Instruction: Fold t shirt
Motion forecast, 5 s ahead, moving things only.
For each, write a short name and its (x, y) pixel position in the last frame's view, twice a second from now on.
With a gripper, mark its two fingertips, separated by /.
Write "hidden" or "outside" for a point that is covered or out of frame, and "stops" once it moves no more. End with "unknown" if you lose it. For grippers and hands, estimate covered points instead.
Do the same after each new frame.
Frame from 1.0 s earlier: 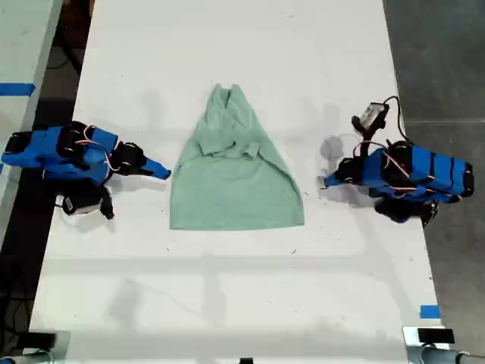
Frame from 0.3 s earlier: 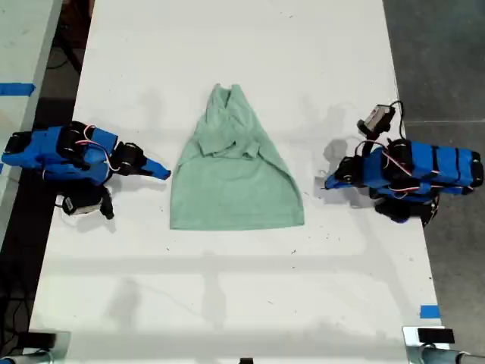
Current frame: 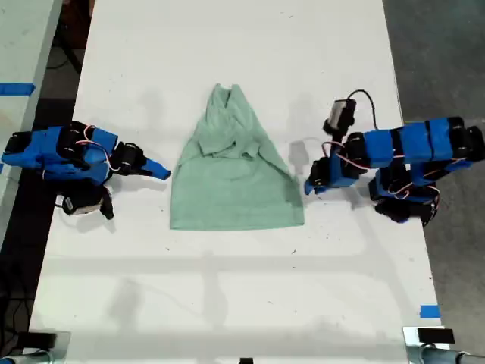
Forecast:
green t-shirt: (233, 173) (233, 173) (244, 177) (236, 174) stops
robot's right gripper: (318, 189)/(313, 188) (307, 191)/(295, 190) (298, 183)/(296, 183) (257, 186)/(246, 188) (303, 176)/(302, 176) (320, 182)/(319, 182) stops

